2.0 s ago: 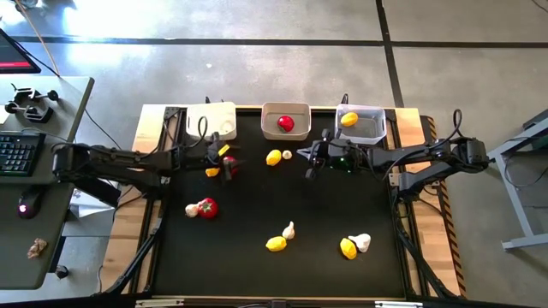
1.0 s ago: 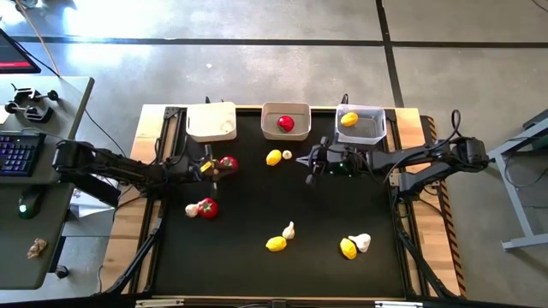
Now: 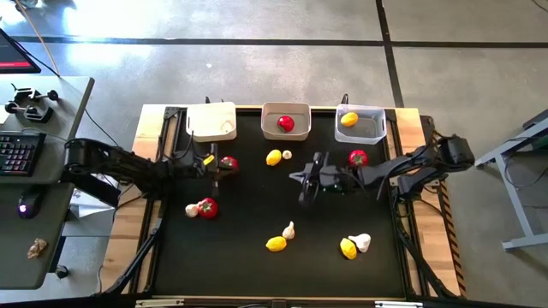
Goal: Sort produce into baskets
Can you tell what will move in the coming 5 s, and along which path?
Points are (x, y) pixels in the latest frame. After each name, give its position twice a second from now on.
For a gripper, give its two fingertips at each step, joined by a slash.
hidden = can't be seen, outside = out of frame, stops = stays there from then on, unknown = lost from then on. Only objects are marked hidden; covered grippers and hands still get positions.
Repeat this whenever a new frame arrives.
red tomato: (286, 123) (286, 123) (286, 123) (286, 123) (286, 123) (286, 123) hidden (295, 115) stops
right gripper: (289, 175)/(289, 177) (283, 157)/(285, 161) (282, 123)/(284, 130) (283, 117)/(284, 131) (284, 115)/(283, 130) (287, 114)/(286, 129) (292, 111)/(290, 126) (298, 113)/(297, 128) (327, 131)/(325, 145) (352, 148)/(348, 162) (356, 150)/(350, 166)

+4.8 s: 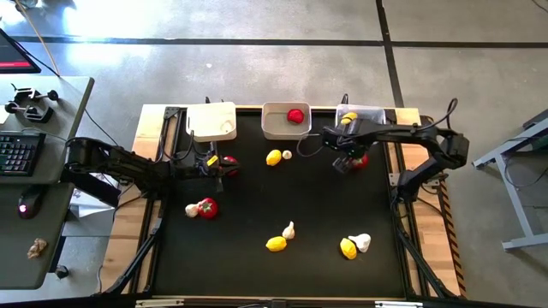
red tomato: (358, 158) (358, 160) (349, 163) (342, 169) (344, 166) (345, 165) (345, 163) (346, 165) (348, 168) (352, 174) (356, 173)
right gripper: (355, 149)/(349, 164) (358, 151)/(352, 169) (350, 152)/(344, 168) (337, 149)/(331, 165) (341, 155)/(336, 173) (344, 154)/(338, 172) stops

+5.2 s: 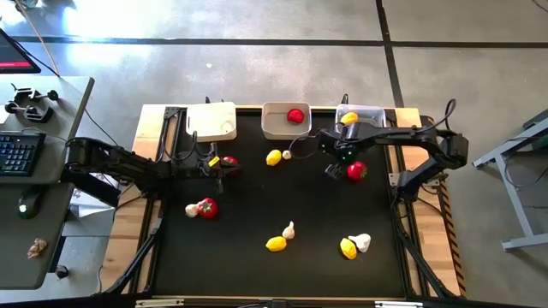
red tomato: (356, 170) hidden hidden (344, 168) (353, 166) (350, 165) (343, 162) stops

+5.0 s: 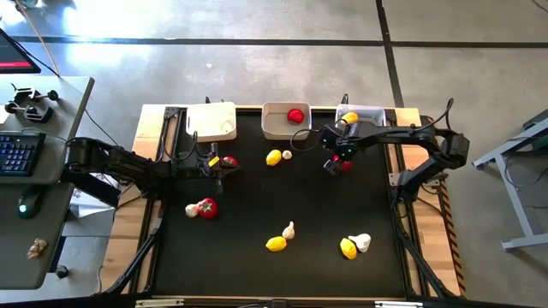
red tomato: (342, 163) (344, 164) (340, 172) (341, 170) (330, 160) (313, 147) (296, 133) (292, 127) (297, 125) stops
right gripper: (346, 154)/(337, 170) (348, 156)/(339, 172) (343, 163)/(335, 178) (344, 161)/(337, 177) (333, 152)/(328, 169) (315, 138)/(311, 155) (297, 124)/(294, 142) (293, 118)/(289, 135) (298, 117)/(293, 134) (300, 116)/(294, 135) (295, 115)/(290, 134)

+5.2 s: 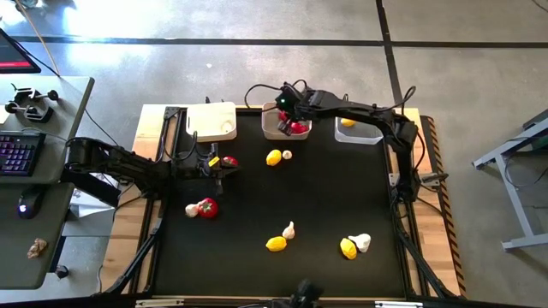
left gripper: (242, 166)/(242, 169) (242, 167)/(242, 169) (241, 172)/(241, 175) (240, 189)/(235, 194) (222, 199)/(209, 208) (216, 184)/(203, 198) (216, 172)/(204, 186) (218, 165)/(206, 178) (218, 164)/(207, 176) (220, 167)/(211, 177) (225, 170)/(217, 181)
right gripper: (292, 115)/(287, 133) (284, 121)/(283, 135) (301, 128)/(301, 141) (305, 136)/(309, 148) (307, 134)/(312, 148) (306, 136)/(311, 149) (304, 140)/(311, 151) (305, 140)/(312, 152) (305, 140)/(312, 152) (302, 143)/(306, 153) (296, 149)/(296, 155)

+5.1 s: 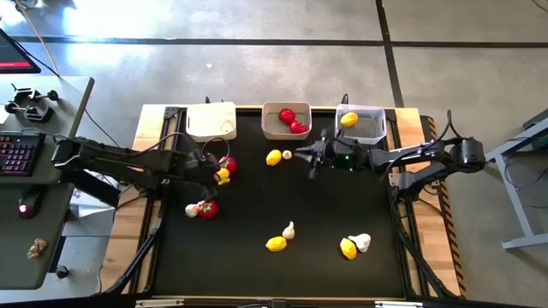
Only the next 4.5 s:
yellow lemon: (221, 175) (253, 191) (258, 195) (261, 198) (271, 183) (301, 155) hidden hidden (347, 125) (346, 129)
left gripper: (226, 171)/(218, 181) (256, 184)/(248, 195) (260, 188)/(253, 200) (264, 191)/(256, 204) (266, 178)/(261, 191) (262, 167)/(262, 181) (258, 166)/(258, 180) stops
right gripper: (295, 150)/(295, 155) (280, 169)/(279, 182) (269, 179)/(271, 195) (259, 188)/(264, 205) (270, 174)/(273, 190) (301, 148)/(301, 163) (337, 122)/(333, 137) (349, 114)/(343, 129) (350, 117)/(342, 131) (351, 117)/(340, 132)

